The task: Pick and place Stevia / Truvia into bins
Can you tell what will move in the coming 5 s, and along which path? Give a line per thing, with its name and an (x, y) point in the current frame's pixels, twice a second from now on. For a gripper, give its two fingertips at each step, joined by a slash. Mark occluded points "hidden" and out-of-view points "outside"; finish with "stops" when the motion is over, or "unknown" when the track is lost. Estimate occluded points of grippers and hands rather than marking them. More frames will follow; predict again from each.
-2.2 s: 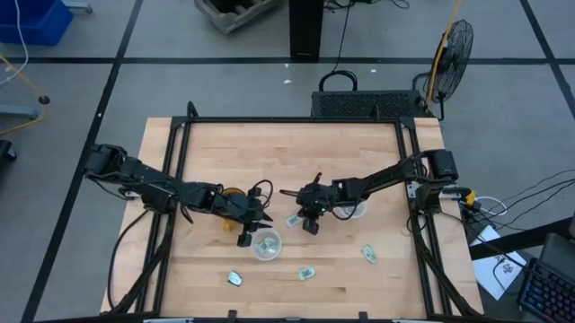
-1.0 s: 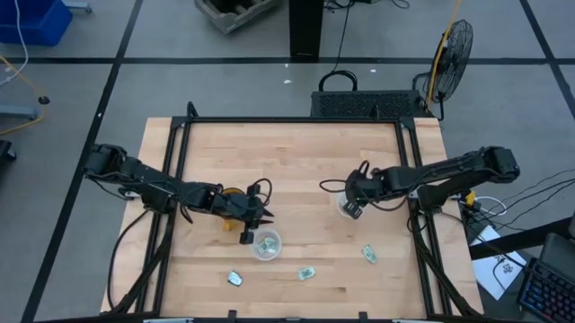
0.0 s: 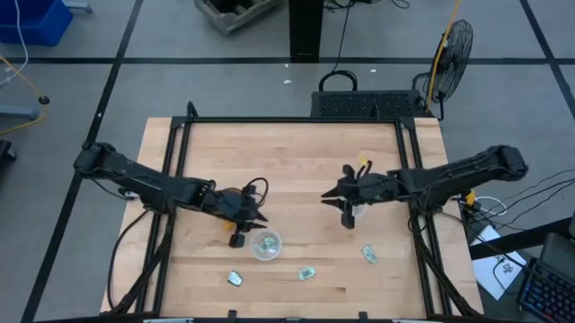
green sweetener packet: (234, 278) (234, 278) (234, 278) (234, 278) (239, 273) (249, 261) (259, 249) (265, 244) (266, 247) stops
robot's left gripper: (268, 222)/(267, 227) (231, 263)/(231, 268) (232, 271)/(233, 277) (231, 270)/(234, 278) (232, 270)/(234, 273) (240, 278)/(240, 278) (260, 251)/(260, 251) (264, 235)/(264, 236) (265, 232)/(266, 237) (281, 230)/(281, 237) (283, 223)/(283, 229)
robot's right gripper: (323, 200)/(323, 196) (320, 203)/(320, 199) (319, 202)/(318, 198) (316, 201)/(316, 196) (316, 201)/(316, 197) (315, 200)/(315, 195) (315, 200)/(315, 195) (315, 200)/(315, 195) (313, 206)/(312, 202) (323, 216)/(323, 211) (369, 239)/(370, 236)

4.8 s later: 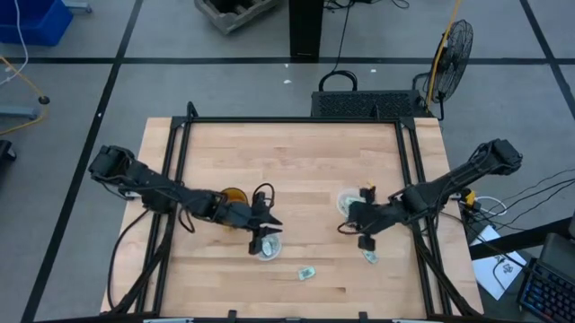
green sweetener packet: (369, 254) (369, 254) (369, 254) (369, 254) (369, 254) (369, 255) (354, 253) (343, 229) (349, 202) (351, 204) (353, 206)
robot's left gripper: (282, 225)/(282, 231) (284, 218)/(284, 224) (284, 219)/(284, 225) (284, 219)/(284, 225) (284, 219)/(283, 225) (284, 219)/(283, 225) (284, 215)/(284, 221) (285, 205)/(285, 211) (286, 202)/(286, 208) (286, 202)/(286, 208) (290, 212)/(290, 218)
robot's right gripper: (346, 224)/(347, 220) (374, 247)/(377, 246) (372, 261)/(374, 261) (380, 254)/(383, 253) (371, 253)/(374, 252) (371, 255)/(374, 254) (366, 252)/(366, 251) (334, 232)/(334, 232) (356, 200)/(356, 200) (363, 200)/(363, 200) (347, 199)/(350, 196)

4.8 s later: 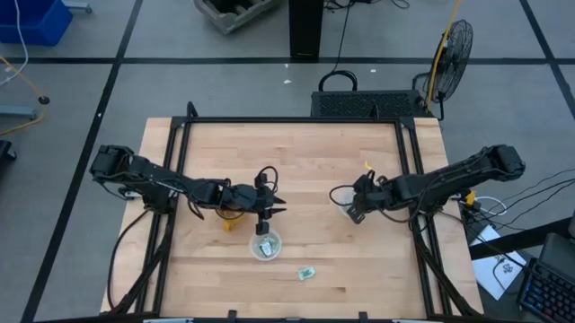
green sweetener packet: (306, 273) (306, 273) (307, 273) (309, 272) (310, 272) (311, 272) (313, 272) (313, 272) (311, 275) hidden (265, 243)
robot's left gripper: (286, 203)/(286, 209) (296, 229)/(295, 235) (296, 251)/(296, 256) (301, 265)/(301, 271) (302, 271)/(303, 276) (307, 265)/(308, 271) (307, 264)/(308, 270) (306, 267)/(306, 273) (305, 271)/(305, 273) (300, 259)/(300, 259) (266, 238)/(266, 238)
robot's right gripper: (356, 200)/(358, 198) (328, 192)/(331, 188) (326, 191)/(328, 186) (329, 194)/(330, 190) (322, 197)/(323, 192) stops

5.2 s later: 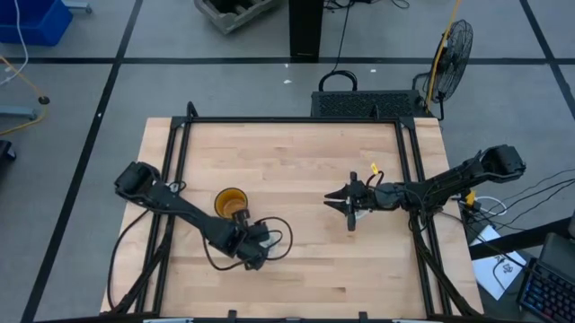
robot's left gripper: (258, 237)/(258, 238) (261, 239)/(261, 241) (261, 236)/(262, 242) (253, 214)/(253, 222) (204, 174)/(205, 182) (228, 206)/(226, 214) (211, 179)/(210, 186) (215, 184)/(214, 191) (220, 189)/(219, 196) stops
robot's right gripper: (324, 201)/(325, 196) (324, 201)/(325, 196) (324, 201)/(325, 196) (330, 195)/(330, 190) (355, 193)/(355, 188) (359, 193)/(358, 187) (369, 186)/(369, 181) (367, 190)/(367, 184) (368, 188)/(367, 183) (363, 193)/(363, 187) (360, 196)/(360, 191)

